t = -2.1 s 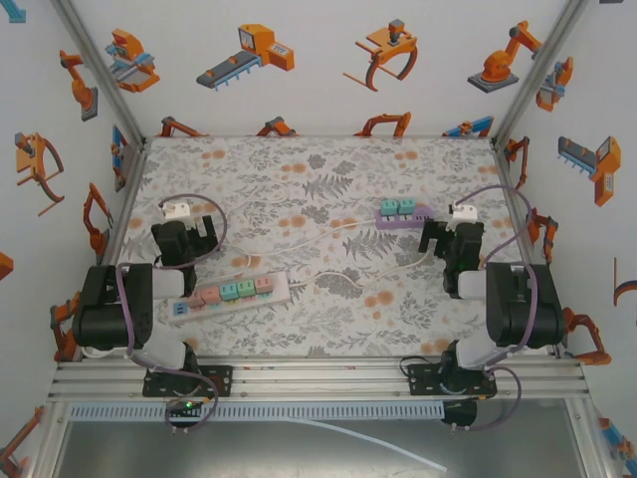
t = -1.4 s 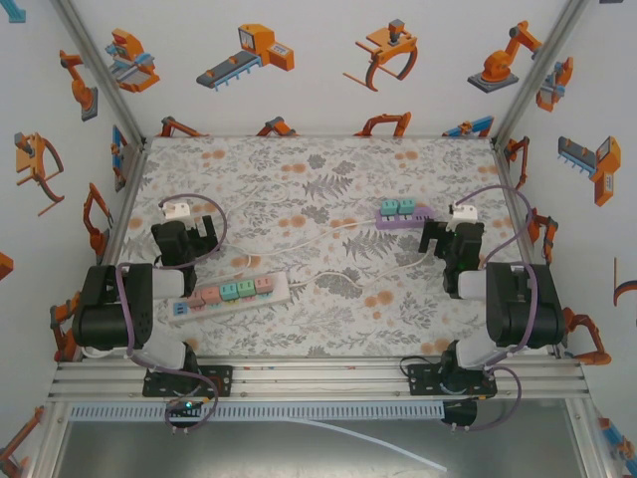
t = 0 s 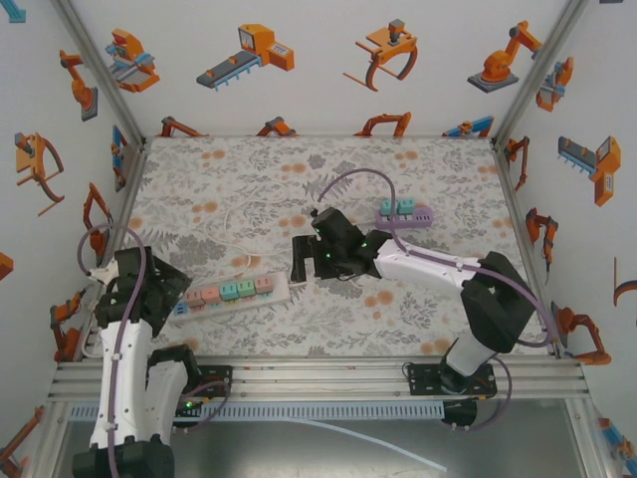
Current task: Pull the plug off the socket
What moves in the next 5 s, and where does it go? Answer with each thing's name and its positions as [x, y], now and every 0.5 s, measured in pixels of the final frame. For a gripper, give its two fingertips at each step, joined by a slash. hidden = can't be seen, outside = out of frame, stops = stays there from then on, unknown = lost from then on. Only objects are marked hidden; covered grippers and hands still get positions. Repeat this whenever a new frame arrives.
white power strip: [229, 298] [229, 298] [229, 298] [229, 298] [234, 297] [264, 292] [318, 283] [330, 282] stops
dusty pink plug: [194, 298] [194, 298] hidden [194, 298] [200, 296] [230, 289] [286, 279] [299, 275] stops
salmon plug: [211, 295] [211, 295] [211, 295] [211, 295] [217, 293] [247, 287] [302, 279] [316, 276] stops
teal plug: [229, 291] [229, 291] [229, 291] [229, 291] [234, 290] [265, 285] [320, 278] [334, 277] stops
green plug: [246, 288] [246, 288] [246, 288] [246, 288] [251, 287] [282, 284] [337, 279] [351, 278] stops
dusty pink plug: [264, 285] [264, 285] [264, 285] [264, 285] [269, 284] [300, 282] [354, 278] [367, 279] stops
robot's left gripper: [147, 310]/[169, 277] [176, 307]/[194, 275] [194, 309]/[211, 277] [151, 312]/[160, 290] [169, 291]/[173, 279] [209, 284]/[214, 272] [272, 268]/[280, 257] [264, 267]/[277, 252] [240, 250]/[262, 239] [245, 256]/[271, 244] [254, 266]/[274, 256]
robot's right gripper: [292, 259]/[322, 258] [285, 255]/[315, 256] [294, 258]/[323, 266] [294, 256]/[322, 265] [293, 258]/[321, 267] [313, 254]/[339, 268] [372, 254]/[392, 273] [388, 235]/[415, 253] [322, 241]/[346, 216] [284, 270]/[294, 244] [280, 268]/[285, 254]

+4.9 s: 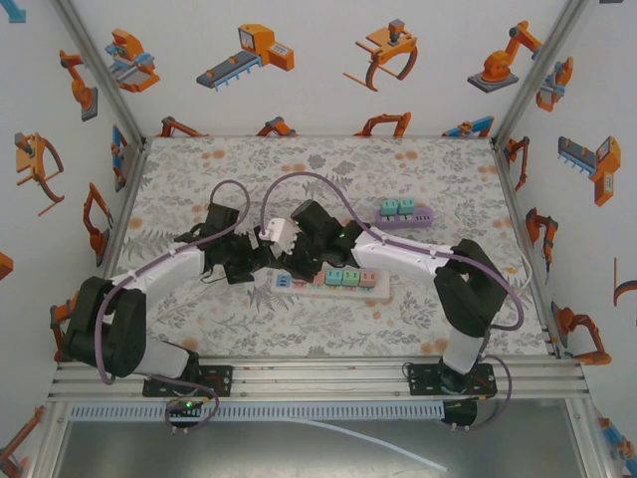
dusty pink plug: [300, 275] [300, 275] [300, 275] [296, 267] [321, 248] [355, 268] [370, 297] [369, 314] [371, 322] stops
robot's left gripper: [252, 263]/[274, 253] [261, 271]/[278, 263] [267, 273]/[280, 267] [263, 273]/[276, 266] [257, 276]/[270, 270] [253, 264]/[274, 256] [282, 266]/[302, 277] [308, 287]/[321, 316] [309, 285]/[323, 315] [304, 278]/[319, 309] [248, 258]/[281, 266]
robot's right gripper: [281, 268]/[286, 253] [281, 271]/[284, 261] [280, 272]/[283, 262] [276, 263]/[279, 252] [297, 226]/[305, 217] [367, 244]/[377, 246] [380, 282]/[389, 287] [374, 295]/[381, 300] [375, 301]/[387, 310] [380, 285]/[397, 296] [340, 247]/[368, 235]

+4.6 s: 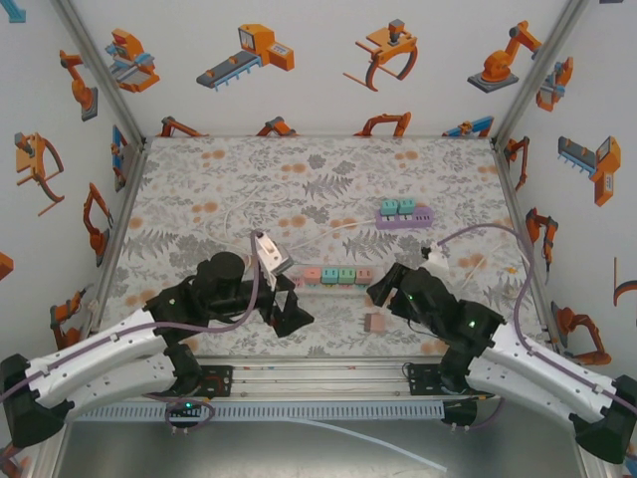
salmon plug: [313, 275] [313, 275] [313, 275] hidden hidden hidden hidden hidden [323, 246] [335, 289] [338, 315]
robot's left gripper: [299, 275]/[316, 305] [237, 256]/[271, 257] [238, 267]/[265, 253] [248, 267]/[275, 255] [251, 270]/[279, 260] [258, 269]/[278, 264] [258, 269]/[278, 264] [251, 271]/[272, 265] [242, 273]/[267, 266] [260, 259]/[283, 263] [278, 271]/[291, 301]
robot's right gripper: [380, 275]/[398, 284] [324, 251]/[350, 232] [290, 272]/[299, 243] [295, 276]/[298, 261] [295, 276]/[297, 264] [296, 277]/[298, 265] [291, 272]/[293, 260] [286, 247]/[290, 235] [319, 224]/[330, 221] [342, 267]/[351, 270] [344, 292]/[352, 296]

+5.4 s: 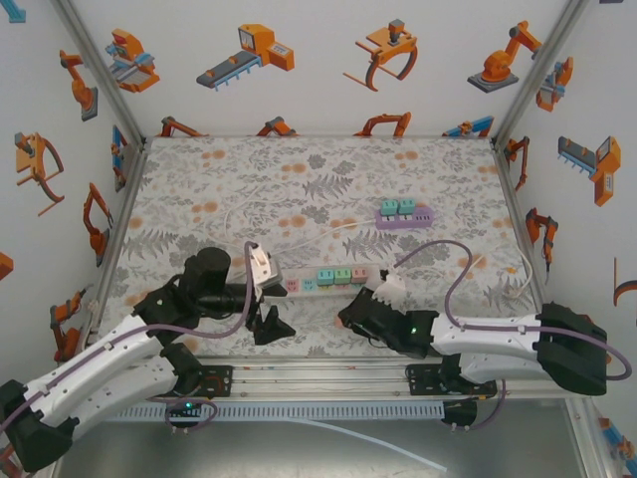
robot's left gripper: [292, 285]/[299, 321] [293, 286]/[301, 322] [290, 283]/[301, 319] [279, 271]/[299, 301] [250, 256]/[280, 262] [238, 262]/[267, 257] [247, 269]/[272, 262] [254, 273]/[275, 267] [256, 271]/[277, 266] [260, 267]/[280, 262] [261, 265]/[281, 260]
robot's right gripper: [348, 299]/[358, 304] [349, 301]/[362, 309] [361, 298]/[374, 306] [367, 267]/[390, 271] [343, 260]/[367, 239] [317, 271]/[323, 243] [313, 276]/[315, 259] [312, 273]/[313, 263] [312, 274]/[313, 263] [312, 273]/[313, 263] [311, 266]/[312, 255]

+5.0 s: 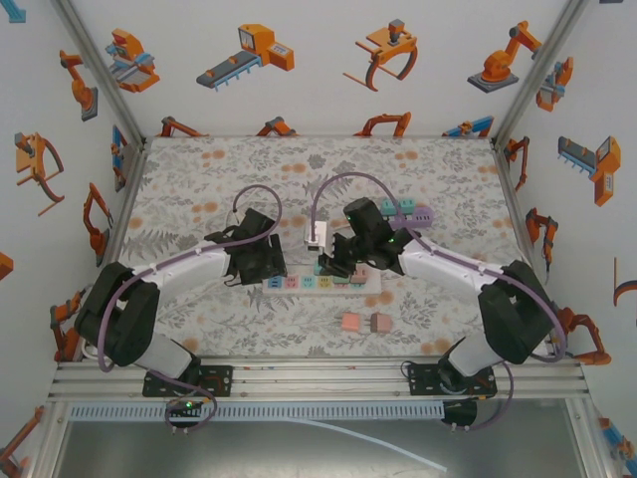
teal plug: [322, 268] [325, 274] [327, 281] [328, 286] hidden hidden hidden hidden hidden [332, 319] [332, 319]
robot's left gripper: [261, 265]/[281, 260] [255, 265]/[277, 260] [259, 238]/[281, 242] [263, 259]/[279, 291] [272, 281]/[278, 322] [274, 284]/[279, 325] [274, 284]/[280, 324] [276, 280]/[283, 321] [278, 261]/[296, 295] [245, 237]/[278, 243] [233, 250]/[266, 244]
robot's right gripper: [311, 266]/[312, 255] [319, 229]/[326, 220] [349, 239]/[356, 240] [330, 284]/[338, 286] [328, 294]/[337, 298] [328, 300]/[340, 305] [334, 300]/[347, 307] [349, 291]/[363, 296] [367, 263]/[391, 262] [344, 254]/[363, 236] [329, 266]/[338, 243]

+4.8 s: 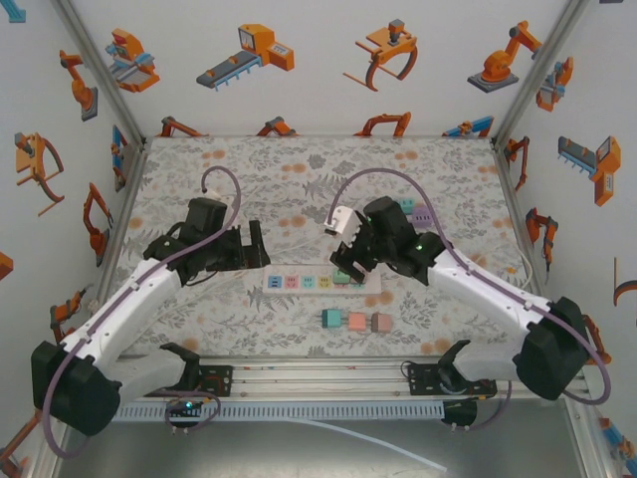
green plug: [341, 275] [341, 275] hidden hidden hidden [339, 268] [335, 261] [325, 278] [315, 295] [307, 307] [301, 316]
robot's left gripper: [234, 246]/[267, 243] [239, 255]/[270, 247] [255, 264]/[280, 258] [260, 269]/[283, 264] [261, 268]/[283, 265] [260, 268]/[283, 264] [252, 267]/[276, 263] [246, 240]/[270, 240] [256, 253]/[274, 282] [267, 277]/[276, 317] [268, 283]/[274, 323]
robot's right gripper: [330, 258]/[342, 235] [329, 273]/[335, 252] [325, 274]/[328, 259] [324, 273]/[326, 261] [324, 273]/[326, 263] [323, 268]/[325, 257] [321, 252]/[325, 241] [337, 236]/[346, 234] [326, 273]/[334, 275] [307, 293]/[316, 295] [303, 297]/[312, 299]

